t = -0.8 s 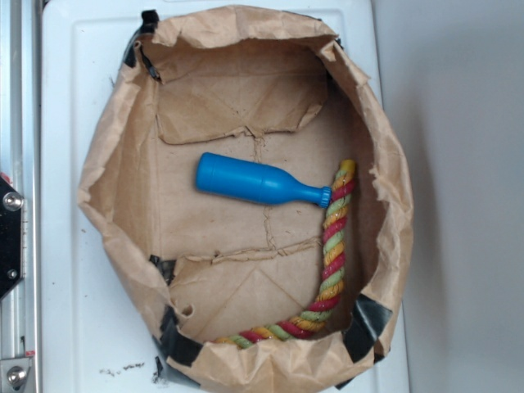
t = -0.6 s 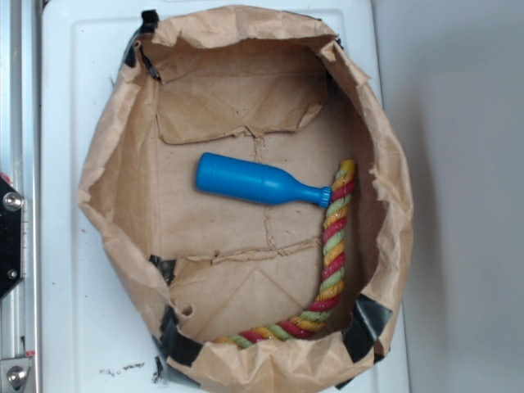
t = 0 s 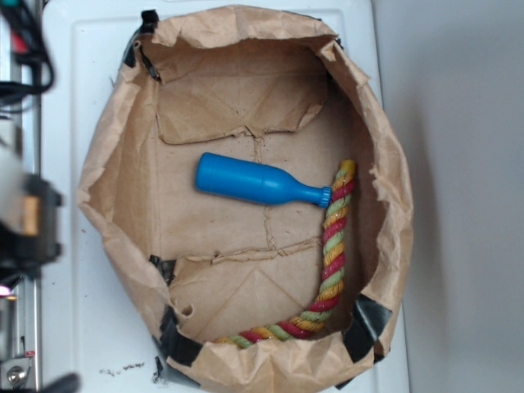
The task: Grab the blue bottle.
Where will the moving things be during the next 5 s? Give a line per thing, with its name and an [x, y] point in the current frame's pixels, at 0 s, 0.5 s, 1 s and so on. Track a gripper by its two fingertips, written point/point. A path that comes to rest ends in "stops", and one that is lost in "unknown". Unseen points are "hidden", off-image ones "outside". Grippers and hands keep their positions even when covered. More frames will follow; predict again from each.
blue plastic bottle: [257, 182] [257, 182] [257, 182] [257, 182] [257, 182] hidden [257, 180] [250, 168] stops
black robot gripper: outside [205, 250]/[266, 131] [229, 199]/[280, 101] [242, 174]/[287, 87] [228, 186]/[273, 99] [223, 224]/[265, 137] [251, 220]/[288, 139] [245, 208]/[279, 132] [229, 176]/[262, 102] [242, 175]/[272, 104] [224, 186]/[258, 112]

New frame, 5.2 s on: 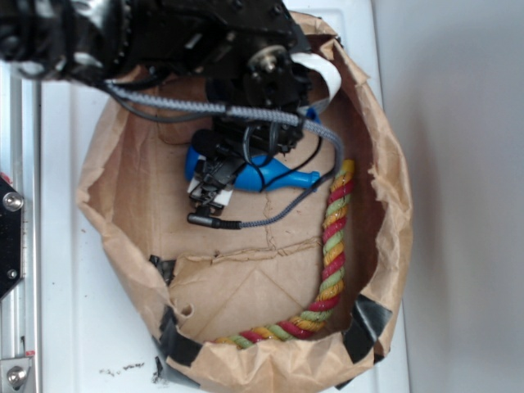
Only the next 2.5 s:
black robot gripper: [215, 192]/[250, 116] [217, 189]/[249, 115] [224, 199]/[251, 132] [228, 195]/[246, 141] [224, 200]/[242, 145] [219, 205]/[239, 146]

